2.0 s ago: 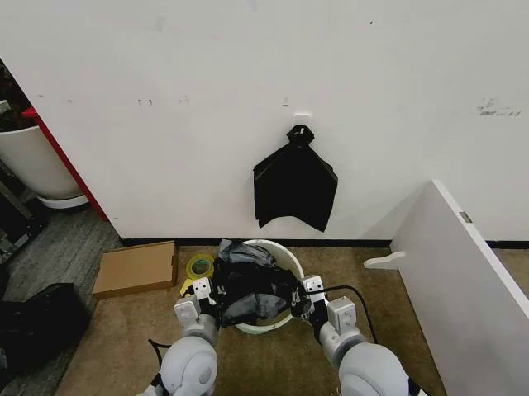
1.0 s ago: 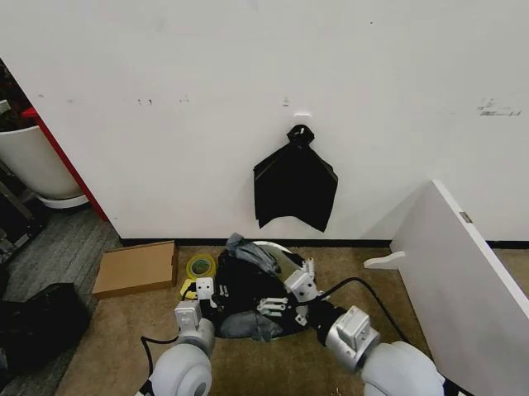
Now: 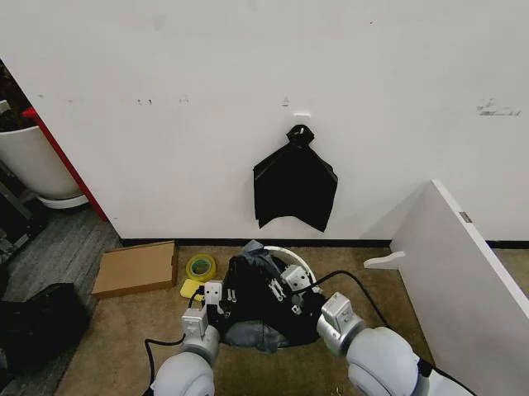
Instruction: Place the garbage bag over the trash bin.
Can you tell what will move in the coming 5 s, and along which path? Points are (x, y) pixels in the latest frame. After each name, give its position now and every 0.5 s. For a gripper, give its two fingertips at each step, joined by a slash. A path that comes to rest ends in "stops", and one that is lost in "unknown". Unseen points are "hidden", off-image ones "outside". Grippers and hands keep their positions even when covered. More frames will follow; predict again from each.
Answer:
black garbage bag: (265, 299) (263, 300) (261, 299) (265, 297) (268, 295) (272, 293) (269, 293) (269, 291) (266, 290) stops
pale green trash bin: (269, 296) (268, 300) (266, 304) (272, 304) (279, 313) (285, 320) (281, 308) (279, 304) (277, 303) stops
robot's left gripper: (232, 279)/(233, 279) (232, 279)/(233, 280) (230, 278)/(231, 278) (235, 275)/(236, 275) (245, 284)/(246, 285) (247, 286)/(249, 287) (238, 276)/(239, 276) (233, 271)/(234, 271) (233, 272)/(234, 272) stops
robot's right gripper: (269, 262)/(263, 268) (276, 255)/(276, 255) (290, 240)/(290, 240) (302, 233)/(302, 233) (285, 223)/(285, 223) (305, 228)/(305, 228) (316, 243)/(316, 243) (318, 248)/(318, 248) (329, 235)/(315, 239) (324, 237)/(303, 235) (339, 233)/(318, 231)

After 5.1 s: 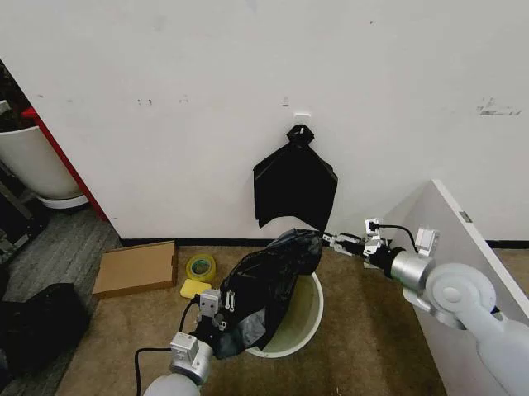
black garbage bag: (266, 287) (260, 283) (264, 279) (267, 277) (265, 276) (262, 275) (259, 273) (262, 274) (261, 273) (264, 261) (269, 257)
pale green trash bin: (274, 304) (269, 295) (271, 290) (273, 290) (271, 288) (267, 286) (264, 285) (266, 285) (266, 285) (264, 281) (264, 277)
robot's left gripper: (233, 276)/(234, 276) (228, 271)/(229, 271) (231, 265)/(232, 266) (237, 267)/(238, 267) (235, 265)/(236, 265) (228, 264)/(229, 264) (226, 263)/(227, 264) (229, 264)/(230, 264) (228, 263)/(229, 263) (223, 261)/(224, 261) (220, 257)/(221, 257)
robot's right gripper: (339, 234)/(318, 233) (335, 228)/(304, 236) (315, 244)/(282, 255) (295, 262)/(269, 274) (295, 269)/(287, 273) (308, 261)/(307, 261) (288, 261)/(280, 264) (289, 269)/(274, 274) (283, 274)/(283, 274) (312, 261)/(311, 261) (326, 266)/(326, 266)

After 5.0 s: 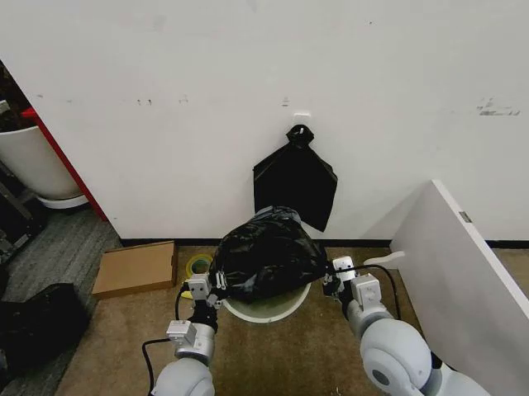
black garbage bag: (269, 257) (264, 265) (264, 267) (265, 270) (266, 272) stops
robot's left gripper: (220, 257)/(221, 257) (217, 257)/(218, 257) (218, 260)/(219, 260) (218, 263)/(219, 262) (223, 264)/(224, 264) (225, 265)/(226, 265) (226, 266)/(227, 266) (224, 266)/(225, 266) (221, 267)/(222, 266) (223, 265)/(223, 265) (226, 266)/(227, 266)
robot's right gripper: (326, 266)/(326, 266) (318, 287)/(318, 287) (315, 284)/(310, 285) (344, 261)/(321, 262) (301, 277)/(271, 300) (292, 287)/(273, 303) (287, 294)/(283, 298) (283, 297)/(283, 297) (272, 316)/(272, 316) (276, 331)/(276, 331) (276, 329)/(276, 330)

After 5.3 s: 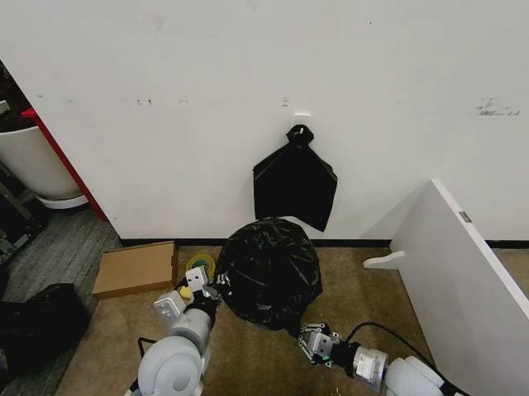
black garbage bag: (269, 274) (265, 278) (258, 273) (255, 273) (260, 282) (265, 289) (267, 292) (267, 292) (271, 294) stops
pale green trash bin: (267, 276) (264, 281) (258, 276) (255, 275) (260, 284) (265, 291) (267, 293) (267, 293) (271, 294) stops
robot's left gripper: (227, 268)/(227, 268) (223, 272)/(224, 272) (219, 267)/(219, 267) (218, 260)/(219, 260) (221, 262)/(222, 262) (226, 263)/(227, 263) (228, 266)/(229, 266) (228, 264)/(229, 265) (229, 264)/(230, 264) (234, 262)/(235, 262) (234, 262)/(235, 262)
robot's right gripper: (284, 326)/(284, 326) (285, 327)/(283, 335) (287, 330)/(280, 361) (291, 273)/(274, 307) (319, 240)/(301, 245) (315, 244)/(299, 248) (314, 246)/(300, 249) (307, 251)/(303, 253) (306, 248)/(306, 248) (314, 253)/(314, 253) (319, 253)/(318, 253)

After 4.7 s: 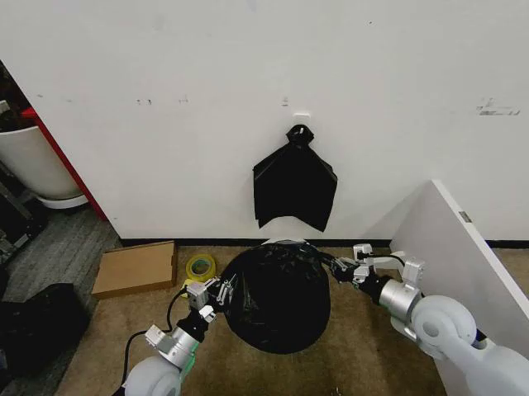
black garbage bag: (276, 296) (274, 292) (266, 288) (272, 276) (288, 287) (294, 295) (298, 295) (301, 298) (299, 298) (300, 300) (301, 302)
pale green trash bin: (276, 296) (274, 293) (266, 290) (272, 279) (288, 289) (294, 295) (298, 296) (301, 299) (299, 299) (300, 300) (301, 303)
robot's left gripper: (236, 262)/(237, 263) (234, 263)/(235, 263) (230, 265)/(230, 265) (226, 264)/(227, 264) (242, 262)/(243, 262) (254, 268)/(255, 268) (258, 267)/(259, 268) (260, 270)/(261, 270) stops
robot's right gripper: (318, 253)/(318, 254) (320, 252)/(316, 254) (340, 234)/(323, 237) (322, 244)/(311, 248) (293, 278)/(293, 278) (289, 287)/(289, 287) (291, 285)/(291, 285) (287, 281)/(287, 281) (280, 277)/(280, 277) (277, 283)/(277, 283) (280, 283)/(280, 283)

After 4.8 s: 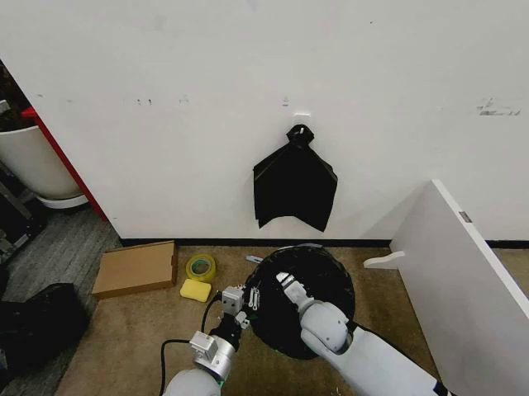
black garbage bag: (300, 301) (303, 304) (304, 305) (300, 301) (290, 294) (277, 287) (273, 286) stops
pale green trash bin: (300, 302) (303, 304) (304, 306) (300, 301) (290, 295) (277, 290) (273, 290) (272, 292) stops
robot's left gripper: (259, 272)/(260, 272) (261, 274)/(262, 274) (262, 274)/(263, 274) (261, 274)/(262, 274) (254, 273)/(255, 273) (231, 272)/(232, 272) (236, 283)/(236, 283) (231, 285)/(240, 280) (219, 285)/(243, 275) (203, 259)/(236, 259) (170, 266)/(211, 268)
robot's right gripper: (286, 279)/(285, 279) (284, 278)/(284, 279) (283, 279)/(283, 279) (286, 279)/(286, 279) (280, 274)/(280, 274) (293, 243)/(292, 243) (327, 233)/(308, 239) (347, 234)/(310, 245) (345, 235)/(308, 245) (365, 239)/(327, 242) (391, 260)/(350, 260)

